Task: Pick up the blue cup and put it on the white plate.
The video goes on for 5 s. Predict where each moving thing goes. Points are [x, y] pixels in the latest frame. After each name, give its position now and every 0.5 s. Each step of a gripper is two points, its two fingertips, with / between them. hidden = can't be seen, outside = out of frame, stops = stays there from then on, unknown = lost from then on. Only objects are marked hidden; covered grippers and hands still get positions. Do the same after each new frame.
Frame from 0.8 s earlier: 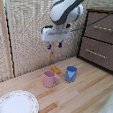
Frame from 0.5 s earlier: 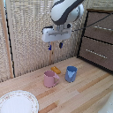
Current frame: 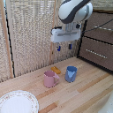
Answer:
blue cup: [71, 74] [71, 74] [71, 74] [71, 74] [71, 74] [71, 74] [71, 74] [72, 71] [73, 68] [69, 60] [59, 59]
gripper: [70, 48]/[60, 50] [79, 50]/[70, 51] [86, 55]/[76, 56] [85, 62]/[75, 63] [82, 67]/[73, 68] [83, 73]/[73, 73] [82, 73]/[74, 73] [81, 73]/[77, 73] [81, 65]/[80, 65] [76, 58]/[75, 58] [65, 55]/[65, 56]

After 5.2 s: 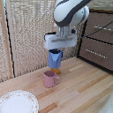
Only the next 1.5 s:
blue cup: [55, 59] [44, 62] [30, 74] [16, 86]
gripper: [62, 56]/[61, 56] [51, 58]/[51, 58] [38, 67]/[38, 67] [23, 80]/[23, 80]

